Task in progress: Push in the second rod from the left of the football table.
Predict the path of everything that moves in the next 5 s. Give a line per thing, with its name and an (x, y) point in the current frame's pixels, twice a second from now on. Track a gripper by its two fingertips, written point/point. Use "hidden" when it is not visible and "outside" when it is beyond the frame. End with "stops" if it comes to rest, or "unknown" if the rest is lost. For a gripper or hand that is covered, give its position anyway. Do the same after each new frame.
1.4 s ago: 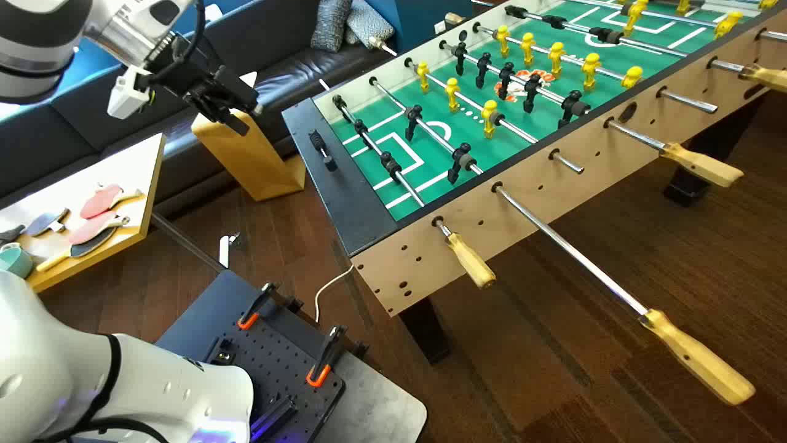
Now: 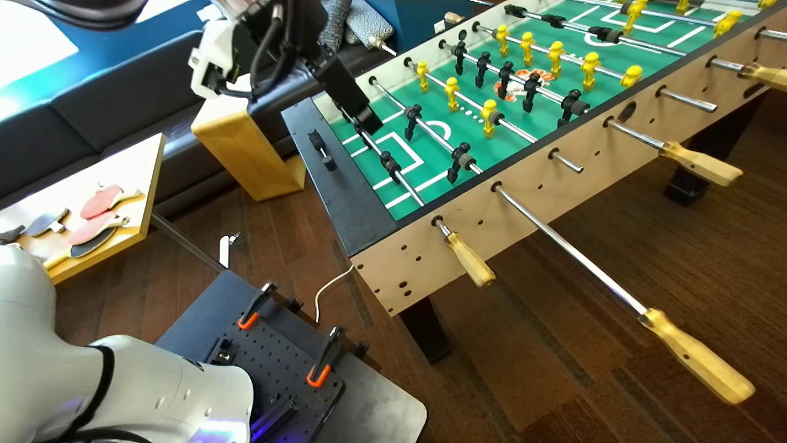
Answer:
gripper: (376, 125)/(354, 102) (395, 144)/(381, 111) (425, 161)/(424, 116) (510, 222)/(528, 165) (534, 258)/(565, 200) (543, 262)/(580, 205) (603, 299)/(660, 247) (617, 326)/(676, 287) (639, 346)/(696, 309) (640, 344)/(692, 308) (637, 352)/(689, 317)

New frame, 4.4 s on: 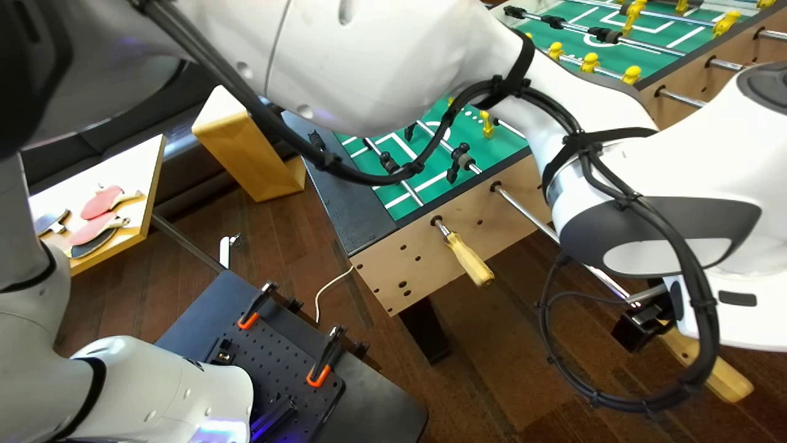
foosball rod with wooden handle: (563, 241) (563, 241) (563, 241) (563, 241) (561, 240) (554, 234) (523, 208) (495, 184) (473, 166) (458, 153) (452, 148)
gripper: (639, 344)/(692, 308) (638, 350)/(691, 314) (635, 354)/(686, 322) (647, 353)/(687, 330) (663, 349)/(682, 338) (655, 341)/(673, 329) (614, 303)/(628, 290) (576, 268)/(589, 257) (546, 242)/(558, 231) (531, 229)/(543, 218) (521, 220)/(532, 209)

